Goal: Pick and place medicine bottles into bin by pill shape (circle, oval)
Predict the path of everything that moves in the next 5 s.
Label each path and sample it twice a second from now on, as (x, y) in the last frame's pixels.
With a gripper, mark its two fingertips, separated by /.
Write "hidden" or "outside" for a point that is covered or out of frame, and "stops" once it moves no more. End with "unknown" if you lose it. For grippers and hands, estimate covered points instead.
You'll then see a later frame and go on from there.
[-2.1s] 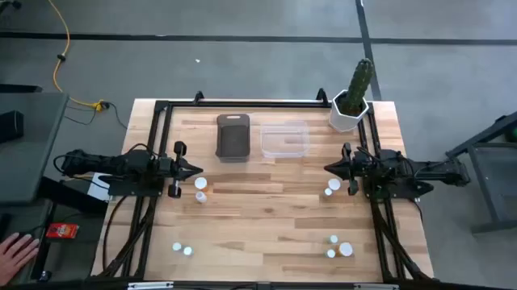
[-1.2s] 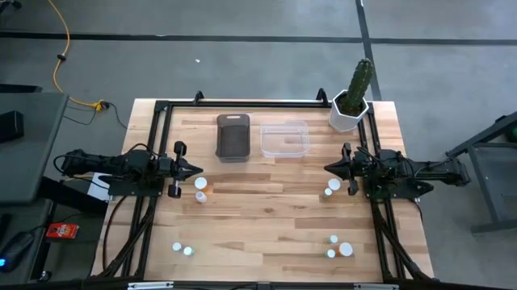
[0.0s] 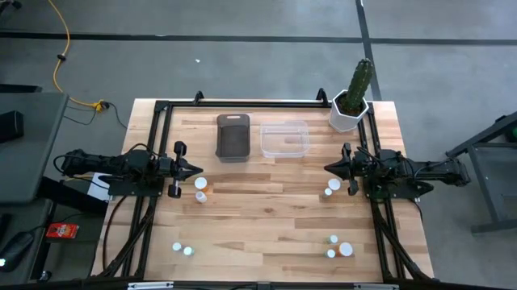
robot's left gripper: (203, 172)/(203, 172) (203, 172)/(203, 172) (203, 172)/(203, 172) (203, 172)/(203, 172) (193, 155)/(193, 155) (216, 149)/(216, 155) (217, 172)/(219, 183) (202, 175)/(210, 182) (200, 176)/(208, 184) (197, 177)/(205, 184) (196, 179)/(205, 187)

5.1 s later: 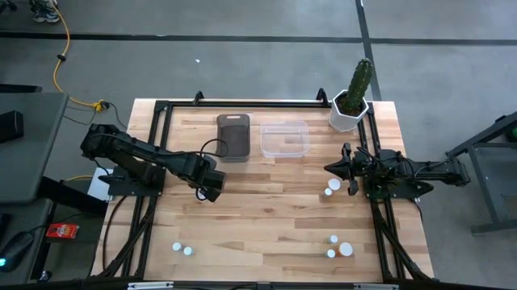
orange pill bottle with white cap: hidden hidden hidden hidden (203, 185) (203, 185) (203, 185) hidden hidden (232, 165) (237, 152)
robot's left gripper: (196, 179)/(205, 186) (198, 180)/(207, 187) (197, 177)/(209, 187) (195, 177)/(209, 187) (195, 178)/(209, 186) (195, 179)/(207, 186) (194, 180)/(206, 187) (195, 181)/(204, 187) (198, 173)/(206, 179) (227, 150)/(228, 159) (233, 157)/(232, 166)

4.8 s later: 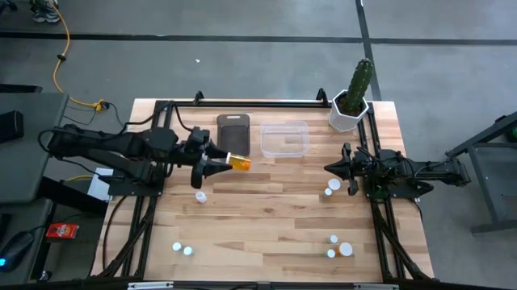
orange pill bottle with white cap: (238, 162) (236, 137) hidden hidden hidden hidden (225, 130) stops
robot's left gripper: (233, 156)/(232, 165) (229, 133)/(232, 142) (221, 123)/(225, 131) (221, 128)/(223, 136) (223, 123)/(224, 132) (222, 122)/(224, 133) (232, 118)/(237, 130) (240, 124)/(244, 138) (222, 145)/(224, 159) stops
robot's right gripper: (324, 168)/(324, 168) (324, 168)/(324, 168) (324, 168)/(324, 168) (324, 168)/(324, 168) (324, 168)/(324, 168) (324, 168)/(324, 168) (324, 168)/(324, 168) (324, 168)/(324, 168) (331, 158)/(331, 158) (346, 136)/(346, 136) (319, 143)/(319, 143)

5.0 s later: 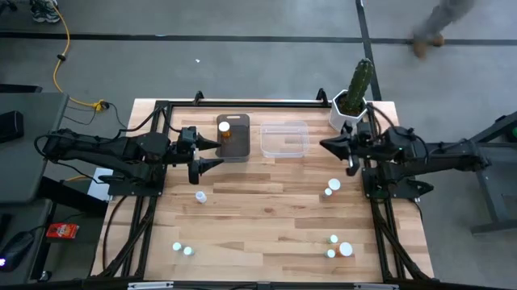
small white pill bottle: (201, 197) (201, 197) (201, 197) (201, 197) (201, 197) (201, 197) (201, 197) (204, 196) (223, 186) (249, 164) (260, 144)
robot's left gripper: (222, 146)/(224, 160) (222, 146)/(224, 160) (222, 146)/(224, 160) (217, 158)/(219, 171) (203, 182)/(202, 198) (201, 188)/(200, 204) (202, 190)/(201, 203) (201, 192)/(200, 201) (224, 178)/(225, 184) (245, 167)/(246, 173) (254, 143)/(257, 149)
robot's right gripper: (319, 143)/(319, 143) (317, 147)/(317, 143) (313, 163)/(311, 156) (303, 166)/(304, 157) (298, 169)/(299, 161) (299, 168)/(300, 159) (299, 168)/(300, 159) (299, 168)/(300, 159) (298, 168)/(300, 159) (297, 170)/(297, 161) (298, 163)/(298, 154)

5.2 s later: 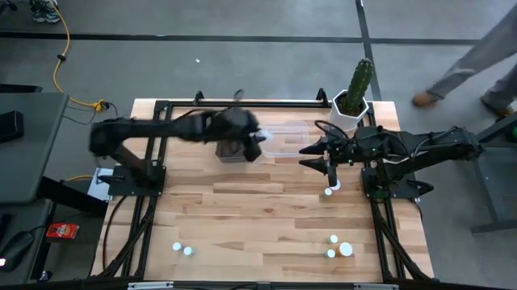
robot's left gripper: (262, 130)/(264, 136) (270, 129)/(272, 135) (268, 133)/(270, 139) (268, 132)/(270, 141) (270, 120)/(273, 129) (258, 136)/(260, 146) (232, 148)/(232, 158) (227, 146)/(225, 158) stops
robot's right gripper: (299, 162)/(299, 153) (300, 162)/(299, 153) (300, 162)/(299, 153) (300, 162)/(299, 153) (300, 162)/(300, 154) (301, 166)/(301, 158) (301, 167)/(301, 158) (299, 170)/(299, 162) (321, 179)/(328, 174) (332, 186)/(342, 185) (329, 186)/(345, 188)

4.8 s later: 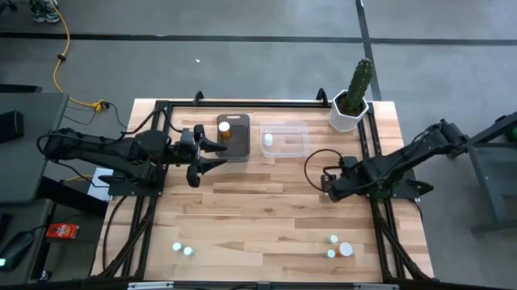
orange pill bottle with white cap: hidden hidden hidden hidden hidden (303, 164) (281, 158) (259, 152) (242, 147) stops
robot's left gripper: (228, 149)/(227, 160) (228, 149)/(227, 160) (228, 149)/(227, 160) (228, 149)/(227, 160) (228, 149)/(227, 160) (228, 149)/(227, 160) (228, 152)/(226, 164) (223, 142)/(221, 153) (222, 140)/(219, 152) stops
robot's right gripper: (332, 185)/(346, 185) (326, 183)/(341, 186) (325, 182)/(340, 186) (331, 184)/(342, 186) (335, 180)/(346, 181) (296, 168)/(301, 161) (285, 168)/(288, 158) (264, 154)/(268, 145) (241, 153)/(246, 144) (243, 150)/(249, 142) (244, 150)/(251, 144)

